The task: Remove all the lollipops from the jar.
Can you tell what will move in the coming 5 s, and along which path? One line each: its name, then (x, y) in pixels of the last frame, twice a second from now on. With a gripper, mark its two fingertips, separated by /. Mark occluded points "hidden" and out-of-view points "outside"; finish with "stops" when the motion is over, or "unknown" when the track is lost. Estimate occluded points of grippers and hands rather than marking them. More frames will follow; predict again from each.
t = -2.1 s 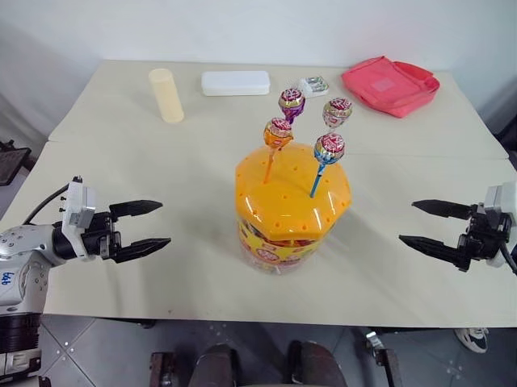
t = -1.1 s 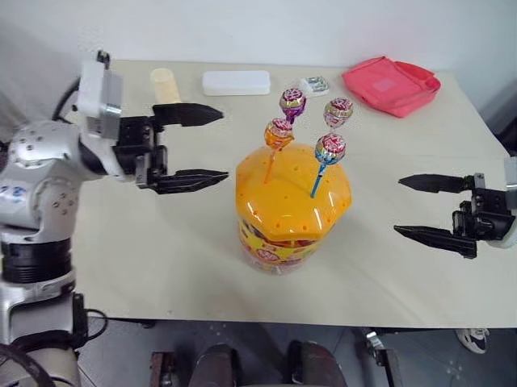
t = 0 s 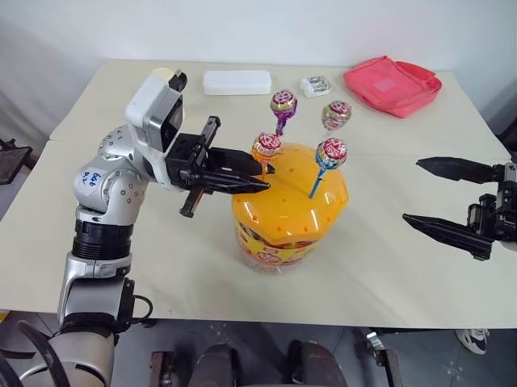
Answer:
orange lollipop: (266, 156) (223, 74) (157, 105) (120, 188) (129, 191) (141, 178) hidden hidden hidden (141, 178) (141, 178)
purple lollipop: (282, 115) (273, 112) (276, 112) (280, 112) (280, 112) (280, 112) (280, 112) (260, 124) (209, 153) (158, 182) (139, 216)
blue lollipop: (327, 162) (322, 158) (322, 159) (323, 156) (323, 156) (323, 156) (323, 156) (322, 156) (320, 156) (317, 156) (315, 154)
pink lollipop with white stick: (333, 126) (325, 119) (325, 120) (328, 120) (328, 120) (328, 120) (328, 120) (329, 120) (330, 120) (331, 120) (326, 119)
left gripper: (275, 170)/(271, 186) (233, 87)/(233, 95) (164, 115)/(166, 120) (118, 195)/(128, 200) (117, 181)/(142, 198) (164, 132)/(184, 164) (253, 113)/(256, 149) (270, 118)/(270, 142) (217, 150)/(219, 164) (164, 182)/(167, 186) (141, 220)/(149, 226)
right gripper: (415, 163)/(402, 215) (419, 159)/(410, 214) (406, 162)/(404, 217) (389, 166)/(391, 218) (387, 163)/(389, 213) (398, 159)/(396, 209) (422, 154)/(412, 209) (431, 152)/(416, 208) (425, 145)/(412, 199) (419, 139)/(407, 189) (406, 141)/(398, 189)

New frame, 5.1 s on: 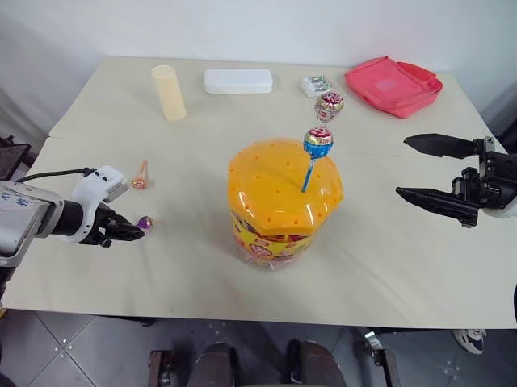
purple lollipop: (136, 223) (141, 215) (149, 210) (148, 210) (146, 210) (146, 210) (145, 210) stops
blue lollipop: (315, 154) (314, 154) (313, 154) (313, 154) (313, 154) (336, 141) (414, 91) (437, 173) (425, 200) stops
left gripper: (137, 227)/(145, 234) (151, 192)/(163, 218) (173, 156)/(179, 198) (170, 161)/(170, 211) (170, 169)/(166, 221) (169, 165)/(164, 218) (166, 151)/(159, 204) (172, 142)/(163, 191) (174, 143)/(165, 193) (177, 146)/(167, 197) (178, 149)/(169, 201)
right gripper: (403, 141)/(396, 189) (388, 141)/(382, 189) (369, 140)/(364, 189) (328, 153)/(333, 209) (294, 172)/(308, 227) (304, 158)/(304, 165) (370, 112)/(371, 119) (420, 181)/(418, 184) (428, 212)/(416, 216) (387, 185)/(377, 198) (333, 147)/(328, 170)

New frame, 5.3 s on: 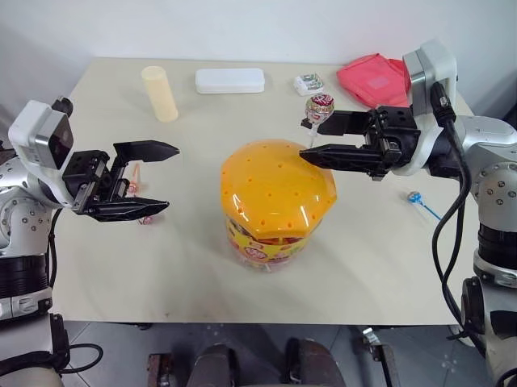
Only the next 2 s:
pink lollipop with white stick: (316, 119) (327, 64) (408, 40) (456, 125) (481, 214)
left gripper: (179, 151)/(170, 204) (179, 151)/(168, 206) (179, 152)/(167, 206) (176, 156)/(165, 209) (174, 164)/(162, 214)
right gripper: (301, 123)/(299, 153) (304, 84)/(303, 93) (389, 60)/(387, 65) (444, 137)/(444, 142) (474, 216)/(473, 222)

